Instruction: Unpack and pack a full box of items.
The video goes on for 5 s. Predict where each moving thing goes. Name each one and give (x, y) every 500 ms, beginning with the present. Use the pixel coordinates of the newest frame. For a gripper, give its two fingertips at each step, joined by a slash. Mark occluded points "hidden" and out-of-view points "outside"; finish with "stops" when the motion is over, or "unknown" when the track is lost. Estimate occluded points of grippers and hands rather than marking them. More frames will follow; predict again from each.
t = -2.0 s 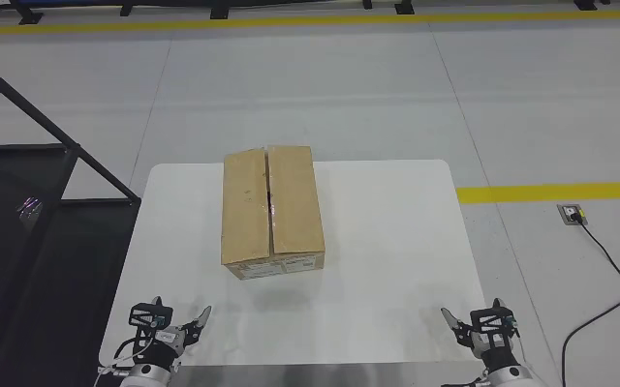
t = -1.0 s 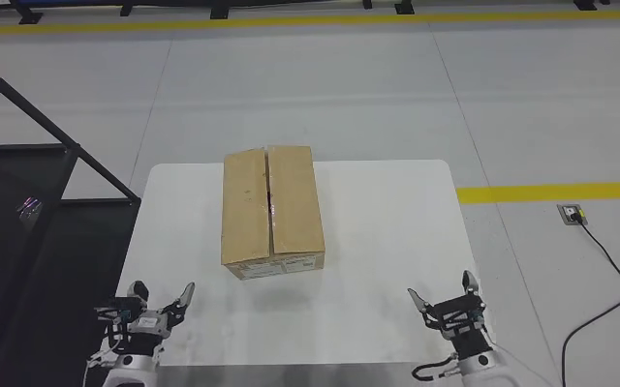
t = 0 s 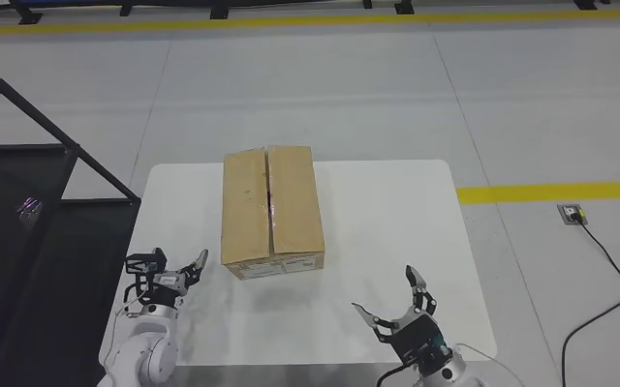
brown cardboard box: (273, 212) (273, 212) (275, 212) (280, 211) (285, 211) (291, 209) (293, 208) (293, 208) (294, 204) (299, 199) (300, 200)
robot's left gripper: (154, 252)/(209, 252) (162, 247)/(216, 247) (183, 244)/(237, 252) (196, 243)/(249, 255) (211, 239)/(263, 257) (238, 236)/(287, 262) (218, 236)/(269, 257) (149, 243)/(204, 242) (149, 247)/(205, 245) (149, 245)/(205, 245) (142, 247)/(199, 244)
robot's right gripper: (349, 309)/(411, 265) (335, 316)/(395, 268) (333, 317)/(391, 268) (323, 318)/(378, 267) (310, 319)/(358, 267) (306, 280)/(349, 236) (314, 275)/(359, 233) (283, 290)/(326, 251) (296, 264)/(346, 237) (326, 253)/(381, 234) (337, 251)/(396, 231)

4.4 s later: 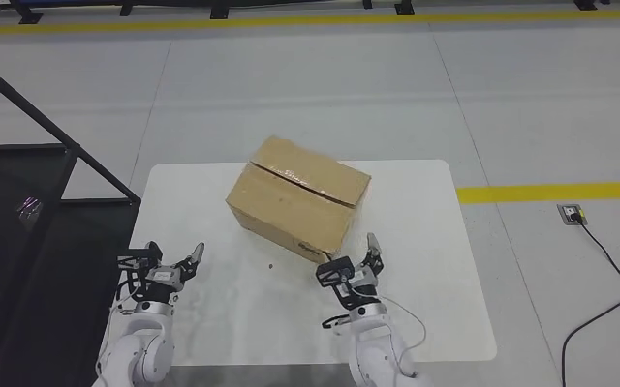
brown cardboard box: (298, 199) (299, 200) (300, 200) (301, 200) (301, 200) (303, 201) (304, 202) (305, 204) (306, 210) (306, 215) (307, 219)
robot's left gripper: (149, 245)/(205, 245) (142, 247)/(199, 244) (146, 245)/(202, 242) (160, 217)/(212, 219) (162, 210)/(212, 210) (183, 190)/(231, 197) (198, 189)/(245, 202) (203, 193)/(249, 210) (206, 195)/(251, 214) (201, 194)/(248, 214) (205, 210)/(244, 241)
robot's right gripper: (320, 255)/(374, 234) (344, 247)/(403, 232) (329, 255)/(387, 232) (318, 257)/(368, 236) (320, 244)/(366, 229) (344, 216)/(367, 218) (358, 196)/(370, 208) (366, 186)/(367, 199) (390, 207)/(367, 211) (364, 272)/(358, 247) (345, 281)/(354, 257)

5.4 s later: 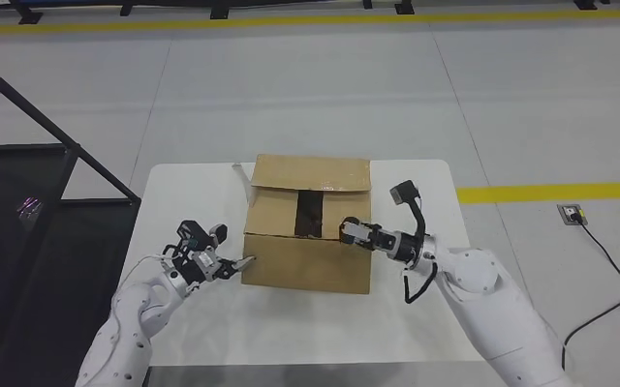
brown cardboard box: (307, 220) (307, 220) (307, 220) (308, 215) (308, 209) stops
robot's left gripper: (221, 225)/(255, 260) (217, 223)/(253, 256) (224, 228)/(259, 263) (225, 227)/(261, 261) (222, 228)/(258, 262) (219, 228)/(256, 260) (215, 227)/(251, 257) (223, 254)/(244, 284) (238, 262)/(246, 290) (248, 277)/(243, 275) (257, 270)/(255, 266)
robot's right gripper: (345, 227)/(341, 227) (347, 210)/(343, 219) (354, 168)/(349, 203) (359, 128)/(350, 168) (348, 100)/(352, 139) (347, 100)/(354, 140) (345, 107)/(349, 144) (348, 104)/(336, 135) (349, 106)/(337, 137) stops

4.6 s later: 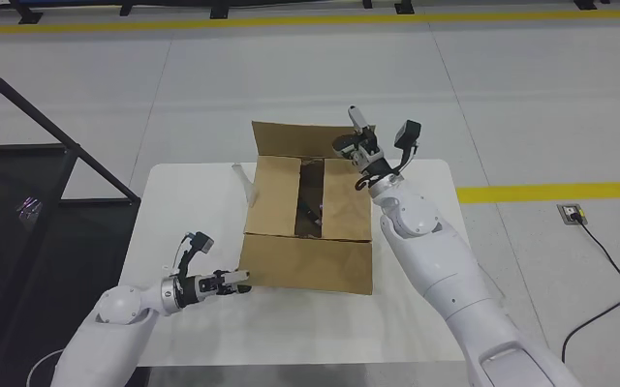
brown cardboard box: (308, 207) (308, 207) (308, 214) (307, 224) (307, 232) (304, 235) (302, 238) stops
green and black utility knife: (307, 211) (307, 211) (306, 218) (306, 226) (305, 233) (302, 235) (300, 237) stops
robot's left gripper: (251, 278)/(246, 274) (260, 268)/(258, 265) (265, 275)/(265, 275) (272, 297)/(272, 297) (265, 311)/(265, 312) (254, 312)/(255, 312) (238, 295)/(235, 306) (202, 260)/(182, 270) (209, 258)/(190, 269) (194, 239)/(184, 233) (200, 235)/(191, 221)
robot's right gripper: (354, 107)/(339, 139) (352, 108)/(338, 141) (347, 109)/(334, 142) (335, 115)/(328, 148) (328, 114)/(326, 147) (327, 116)/(331, 151) (332, 120)/(340, 158) (332, 127)/(344, 164) (335, 126)/(346, 164) (296, 148)/(305, 176) (289, 160)/(302, 184)

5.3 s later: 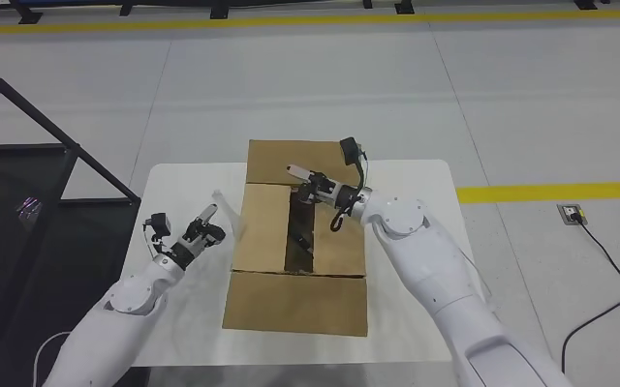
robot's left gripper: (219, 230)/(214, 205) (232, 218)/(222, 190) (224, 211)/(206, 187) (213, 221)/(194, 202) (216, 236)/(202, 217) (201, 231)/(181, 226) (206, 245)/(196, 254) (227, 257)/(237, 279) (211, 243)/(241, 262) (186, 236)/(218, 247) (158, 248)/(197, 244)
robot's right gripper: (289, 167)/(301, 188) (299, 173)/(309, 195) (295, 172)/(307, 194) (290, 171)/(304, 193) (281, 176)/(298, 197) (263, 205)/(292, 223) (256, 198)/(279, 222) (249, 178)/(261, 206) (230, 181)/(243, 206) (226, 185)/(239, 208) (242, 176)/(249, 199)

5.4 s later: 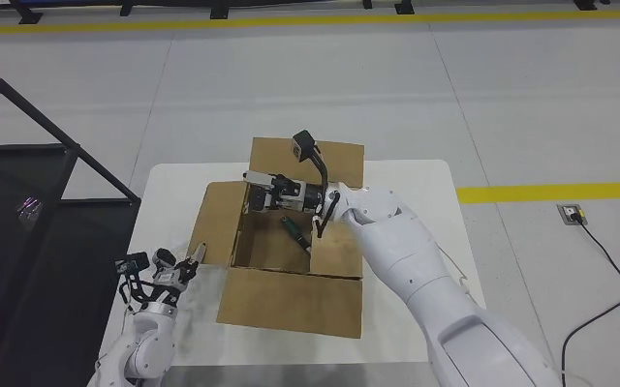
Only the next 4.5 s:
robot's left gripper: (162, 252)/(205, 244) (152, 247)/(194, 240) (145, 230)/(164, 233) (243, 222)/(237, 237) (275, 221)/(276, 220) (292, 239)/(313, 231) (315, 248)/(339, 239) (325, 239)/(346, 235) (359, 232)/(383, 230) (374, 237)/(408, 233)
robot's right gripper: (246, 174)/(251, 196) (242, 178)/(248, 199) (261, 191)/(259, 200) (335, 210)/(315, 205) (361, 206)/(341, 205) (351, 203)/(333, 208) (379, 205)/(353, 211) (387, 205)/(358, 209) (520, 202)/(452, 189) (531, 216)/(467, 206)

